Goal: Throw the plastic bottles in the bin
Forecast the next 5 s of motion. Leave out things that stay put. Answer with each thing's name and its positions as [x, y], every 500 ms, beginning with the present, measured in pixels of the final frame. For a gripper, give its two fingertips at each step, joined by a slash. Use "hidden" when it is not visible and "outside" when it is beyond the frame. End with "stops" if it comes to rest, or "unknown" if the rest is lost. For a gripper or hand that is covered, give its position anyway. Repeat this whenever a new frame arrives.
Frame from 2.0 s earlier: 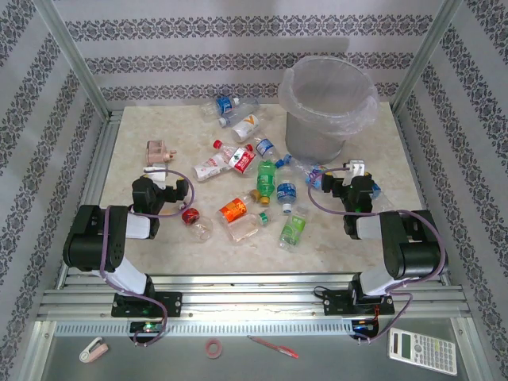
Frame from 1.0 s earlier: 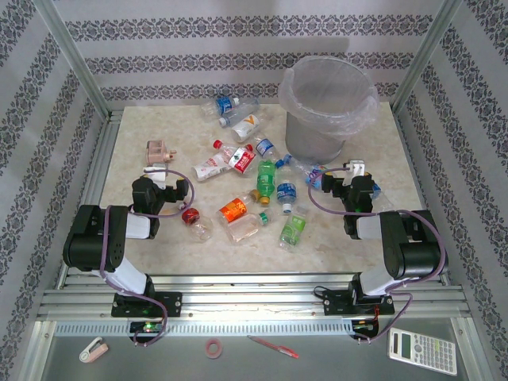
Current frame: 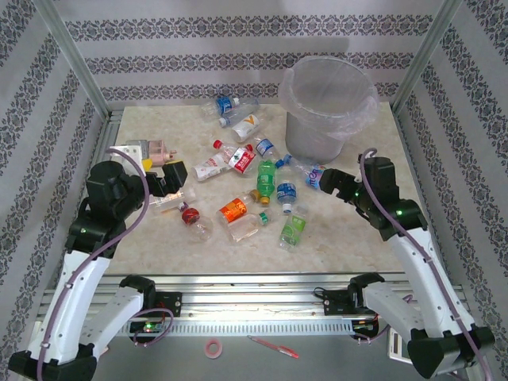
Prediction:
lime-green label bottle: [293, 229] [293, 229] [293, 229] [293, 229] [295, 229] [299, 229] [301, 220] [306, 167] [329, 108] [364, 50] [372, 21]
blue label water bottle: [286, 190] [286, 190] [286, 190] [286, 190] [286, 190] [288, 190] [291, 189] [296, 187] stops
robot's left gripper: [153, 161]/[182, 162] [184, 159]/[210, 174] [194, 162]/[218, 181] [190, 164]/[215, 184] [188, 165]/[214, 184] [186, 164]/[212, 183] [192, 151]/[217, 171] [188, 139]/[217, 154] [193, 135]/[222, 150] [199, 131]/[228, 145] [197, 125]/[227, 139]
robot's right gripper: [326, 178]/[353, 188] [291, 209]/[319, 216] [284, 219]/[312, 226] [283, 222]/[307, 228] [287, 226]/[306, 230] [290, 227]/[305, 230] [295, 214]/[309, 218] [296, 169]/[310, 170] [316, 98]/[330, 97] [353, 52]/[370, 51] [364, 28]/[382, 29]

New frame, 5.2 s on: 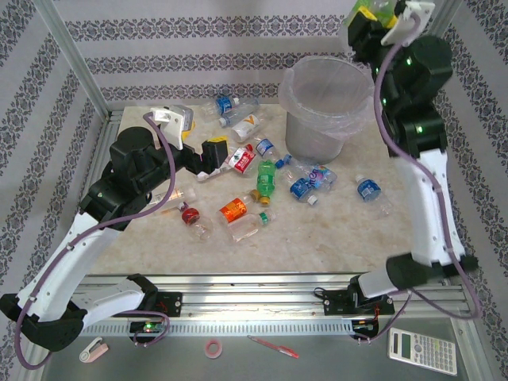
lime-green label bottle: [373, 12] [342, 80] [341, 113] hidden hidden hidden hidden hidden hidden hidden hidden
clear bottle with green neck band: [248, 225] [248, 225] [248, 225] [248, 225] [248, 225] [248, 225] [249, 225] [250, 225] [251, 225] [251, 221] [256, 205]
robot's left gripper: [195, 125]/[226, 139] [198, 128]/[228, 142] [209, 140]/[236, 154] [224, 165]/[248, 181] [238, 191]/[259, 210] [238, 209]/[254, 227] [234, 217]/[248, 235] [233, 221]/[245, 238] [232, 228]/[241, 240] [235, 227]/[243, 238] [241, 211]/[249, 222]
robot's right gripper: [363, 11]/[381, 12] [334, 54]/[360, 66] [338, 42]/[367, 51] [320, 71]/[347, 79] [312, 107]/[338, 114] [313, 117]/[338, 125] [314, 125]/[339, 132] [314, 128]/[339, 136] stops

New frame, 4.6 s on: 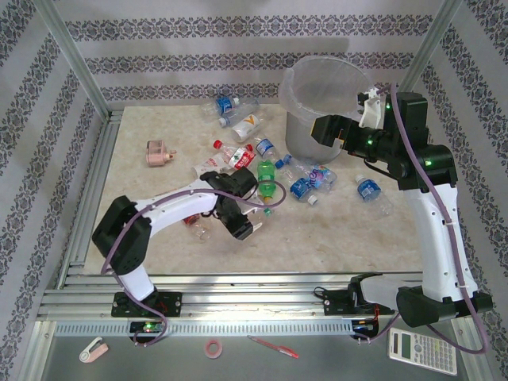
clear bottle with green neck band: [251, 221] [257, 201] [271, 164] [280, 165] [283, 166] [284, 166] [294, 153] [317, 119] [357, 72] [395, 33] [381, 28]
robot's left gripper: [236, 224]/[244, 235] [243, 205]/[252, 216] [255, 175]/[265, 186] [264, 175]/[273, 187] [265, 177]/[275, 189] [263, 171]/[279, 192] [259, 157]/[280, 182] [252, 142]/[276, 167] [249, 140]/[275, 164] [247, 138]/[273, 161] [245, 137]/[272, 160]
robot's right gripper: [314, 128]/[338, 137] [314, 126]/[337, 136] [296, 137]/[316, 146] [286, 139]/[302, 147] [286, 141]/[295, 146] [287, 141]/[295, 145] [293, 133]/[302, 136] [330, 96]/[340, 100] [368, 49]/[382, 51] [421, 22]/[437, 24] [402, 11]/[418, 13]

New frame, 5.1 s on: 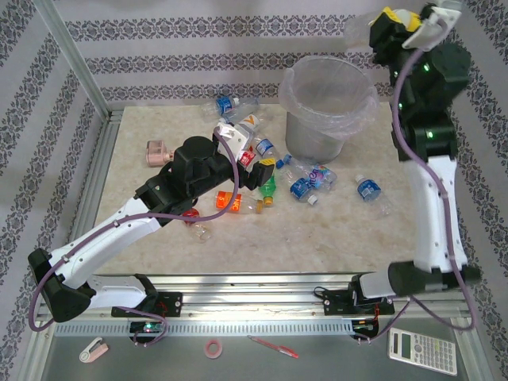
clear bottle with green neck band: [376, 29] [311, 116] hidden hidden hidden hidden hidden hidden hidden hidden hidden
orange label bottle: [237, 202] [237, 202] [237, 202] [237, 202] [237, 202] [237, 202] [237, 202] [236, 203] [236, 206] [236, 193] [240, 155]
robot's left gripper: [245, 137]/[272, 160] [242, 137]/[270, 159] [240, 142]/[267, 164] [240, 153]/[266, 174] [237, 176]/[265, 182] [221, 205]/[245, 191] [219, 214]/[242, 198] [218, 208]/[240, 192] [223, 206]/[238, 197] [226, 189]/[239, 182] [232, 144]/[245, 140]
robot's right gripper: [387, 12]/[402, 14] [353, 47]/[378, 54] [353, 44]/[384, 51] [345, 54]/[375, 58] [339, 67]/[367, 71] [333, 74]/[361, 77] [321, 91]/[348, 92] [310, 102]/[336, 102] [307, 105]/[333, 105] [304, 109]/[329, 109] [286, 121]/[308, 118]

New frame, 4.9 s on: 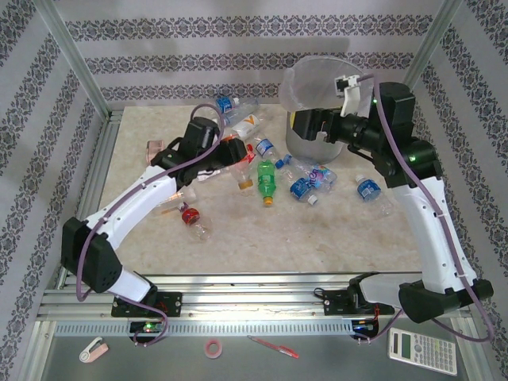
orange label bottle: [239, 162] [245, 126] [252, 122] [264, 122] [267, 121] [268, 121] [286, 104] [316, 77] [345, 49] [378, 34] [384, 27]
robot's left gripper: [229, 155]/[243, 150] [239, 121]/[252, 119] [249, 116]/[260, 115] [262, 115]/[271, 115] [266, 117]/[275, 117] [267, 116]/[276, 116] [247, 111]/[265, 107] [214, 102]/[234, 97] [215, 117]/[236, 110] [214, 121]/[236, 116] [214, 123]/[237, 118]
robot's right gripper: [293, 116]/[316, 115] [267, 142]/[284, 136] [261, 152]/[277, 146] [259, 155]/[274, 149] [261, 154]/[273, 149] [264, 152]/[272, 149] [265, 151]/[273, 147] [276, 138]/[284, 135] [309, 96]/[321, 90] [351, 66]/[368, 61] [353, 61]/[369, 56]

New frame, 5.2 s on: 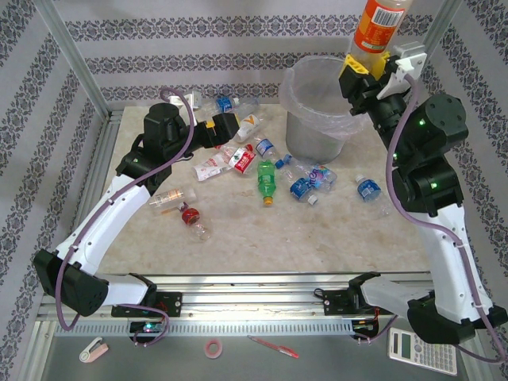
orange label bottle: [379, 24] [346, 32] [335, 78] [325, 116] hidden hidden hidden hidden hidden hidden hidden
small red label bottle: [196, 223] [196, 223] [196, 223] [196, 223] [196, 223] [196, 223] [196, 223] [196, 223] [197, 222] [200, 218] [202, 214]
robot's left gripper: [214, 124]/[237, 120] [210, 127]/[234, 123] [206, 133]/[231, 128] [195, 159]/[223, 151] [182, 200]/[210, 187] [177, 213]/[203, 198] [176, 217]/[197, 201] [180, 222]/[199, 207] [184, 223]/[201, 209] [190, 221]/[202, 211] [195, 213]/[205, 204]
robot's right gripper: [350, 58]/[367, 54] [329, 62]/[345, 64] [329, 64]/[352, 70] [325, 71]/[351, 76] [320, 81]/[346, 85] [316, 90]/[341, 91] [303, 105]/[327, 106] [294, 117]/[317, 116] [290, 122]/[313, 121] stops

